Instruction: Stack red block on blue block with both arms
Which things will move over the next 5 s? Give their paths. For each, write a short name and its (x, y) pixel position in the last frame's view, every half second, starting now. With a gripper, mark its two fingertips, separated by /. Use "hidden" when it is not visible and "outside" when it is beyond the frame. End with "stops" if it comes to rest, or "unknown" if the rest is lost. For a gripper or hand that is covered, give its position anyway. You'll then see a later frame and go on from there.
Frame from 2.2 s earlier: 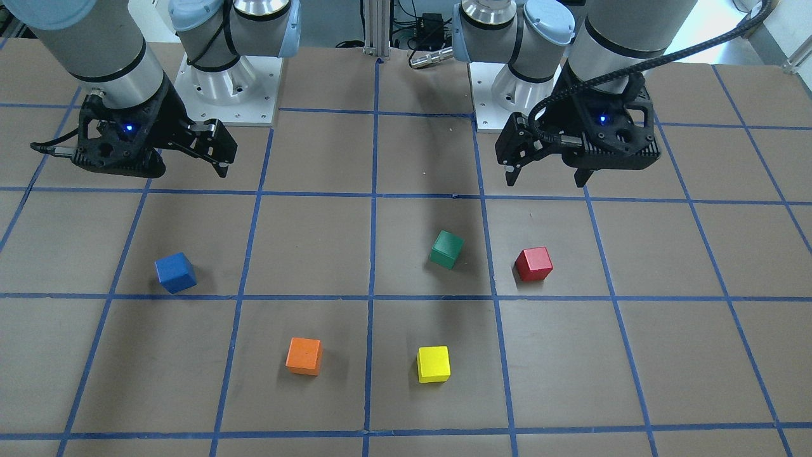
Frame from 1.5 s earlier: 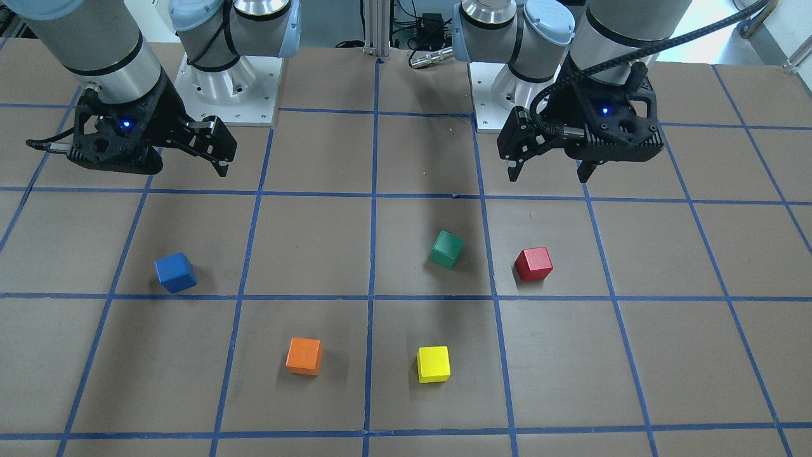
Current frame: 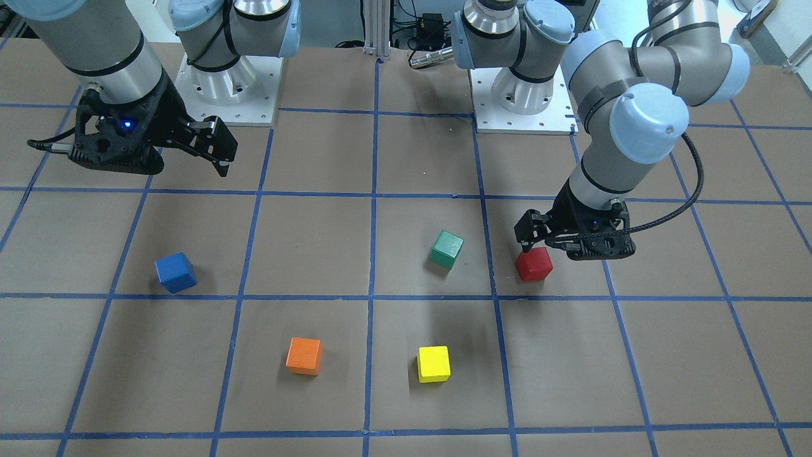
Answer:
red block: (533, 264) (534, 266) (536, 269) (526, 272) (487, 277) (402, 285) (372, 297) stops
robot's left gripper: (574, 245)/(526, 247) (558, 254)/(515, 258) (554, 260)/(519, 263) (555, 268)/(530, 271) (513, 272)/(485, 275) (411, 275)/(384, 280) (385, 289)/(356, 294) (429, 295)/(377, 298) (530, 243)/(471, 242) (560, 179)/(497, 172) (567, 165)/(504, 158)
robot's right gripper: (224, 172)/(163, 167) (224, 173)/(163, 167) (224, 174)/(163, 169) (225, 174)/(164, 169) (225, 175)/(165, 169) (224, 175)/(163, 170) (221, 175)/(160, 169) (222, 174)/(161, 168) (219, 187)/(157, 182) (227, 211)/(166, 206) (278, 258)/(222, 250)

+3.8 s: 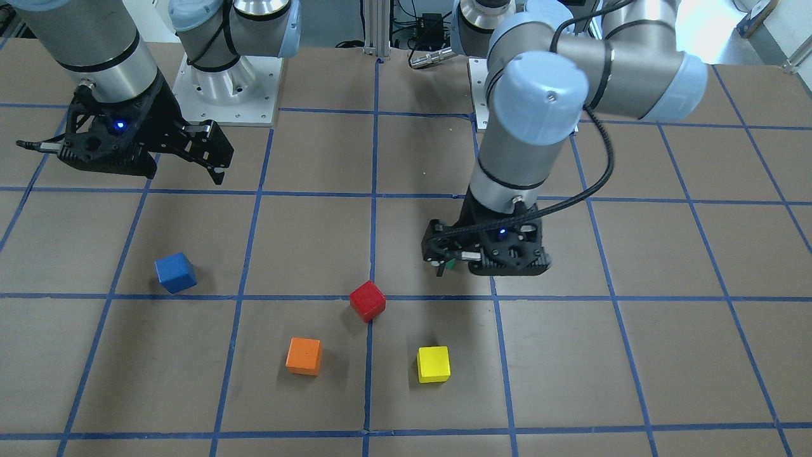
red block: (368, 301) (368, 301) (368, 301) (368, 301) (368, 301) (368, 301) (368, 301) (368, 301) (368, 302) (370, 303) (344, 293)
robot's left gripper: (498, 270)/(441, 270) (553, 197)/(491, 193) (564, 168)/(501, 160) (576, 154)/(512, 148) (580, 154)/(515, 148) stops
robot's right gripper: (220, 180)/(158, 175) (223, 201)/(161, 196) (254, 243)/(196, 237) (310, 277)/(259, 262) (345, 296)/(304, 270) (362, 306)/(326, 277) (368, 310)/(336, 279) (375, 311)/(344, 280) (380, 312)/(349, 282) (379, 307)/(361, 289) (374, 312)/(354, 293)

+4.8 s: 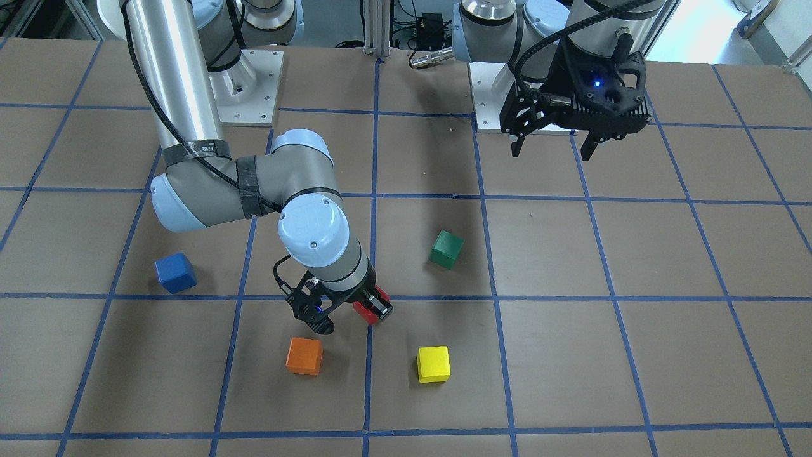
red block: (372, 305) (310, 280) (248, 255) (188, 239) (143, 244) (150, 251) (156, 259) (159, 261) stops
robot's right gripper: (379, 310)/(361, 292) (349, 303)/(325, 285) (284, 269)/(254, 257) (202, 232)/(170, 230) (158, 239)/(126, 241) (161, 251)/(129, 255) (173, 254)/(142, 259) (179, 259)/(149, 264) (179, 260)/(149, 265) (179, 260)/(149, 266) (183, 256)/(132, 264)

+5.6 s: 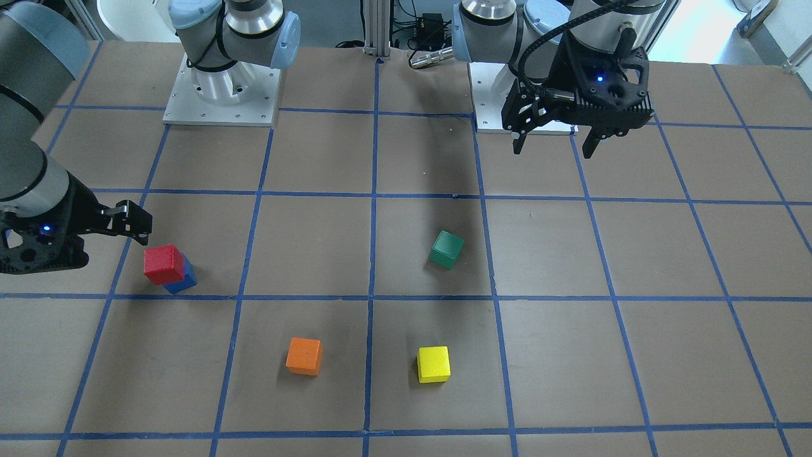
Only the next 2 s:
robot's right gripper: (145, 241)/(85, 247) (148, 197)/(80, 199) (191, 183)/(123, 184) (215, 169)/(150, 168) (224, 164)/(159, 162)

